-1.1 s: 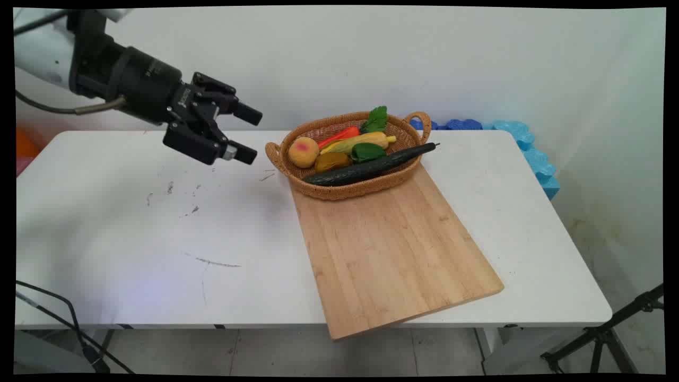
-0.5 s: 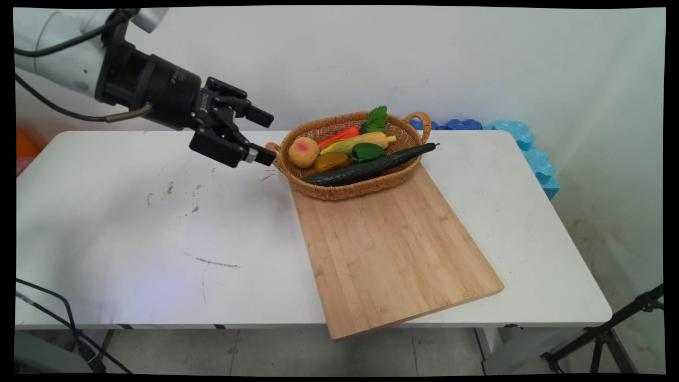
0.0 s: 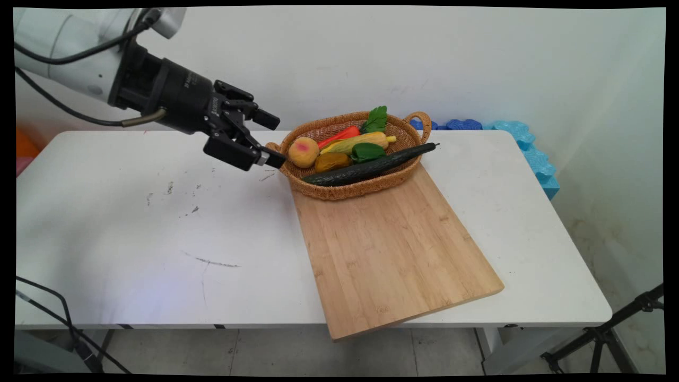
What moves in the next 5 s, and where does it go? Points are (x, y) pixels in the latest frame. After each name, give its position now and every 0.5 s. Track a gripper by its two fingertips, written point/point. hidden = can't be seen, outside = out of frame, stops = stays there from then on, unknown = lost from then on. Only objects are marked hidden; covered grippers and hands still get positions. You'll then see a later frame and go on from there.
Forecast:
long dark green cucumber: (368, 168) (368, 168) (368, 168) (368, 168) (368, 168) (368, 168) (368, 167) (368, 166) (368, 164) (374, 141) (392, 127)
black two-finger gripper: (283, 162)/(278, 124) (305, 148)/(293, 112) (323, 143)/(307, 112) (335, 154)/(323, 129) (345, 165)/(336, 144) (352, 175)/(343, 154) (356, 179)/(348, 161) (359, 177)/(352, 161) (362, 175)/(356, 162) (366, 150)/(360, 139) (388, 136)/(381, 124)

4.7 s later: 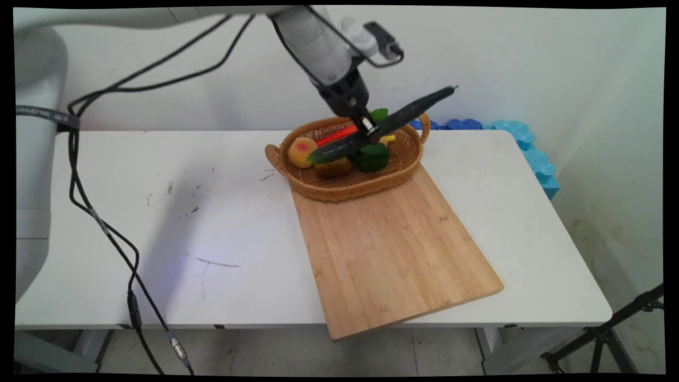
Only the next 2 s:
long dark green cucumber: (381, 128) (401, 128) (404, 167) (389, 195) (383, 206)
black two-finger gripper: (375, 138)/(369, 126) (398, 136)/(391, 125) (403, 177)/(395, 163) (387, 204)/(380, 192) (381, 215)/(375, 203)

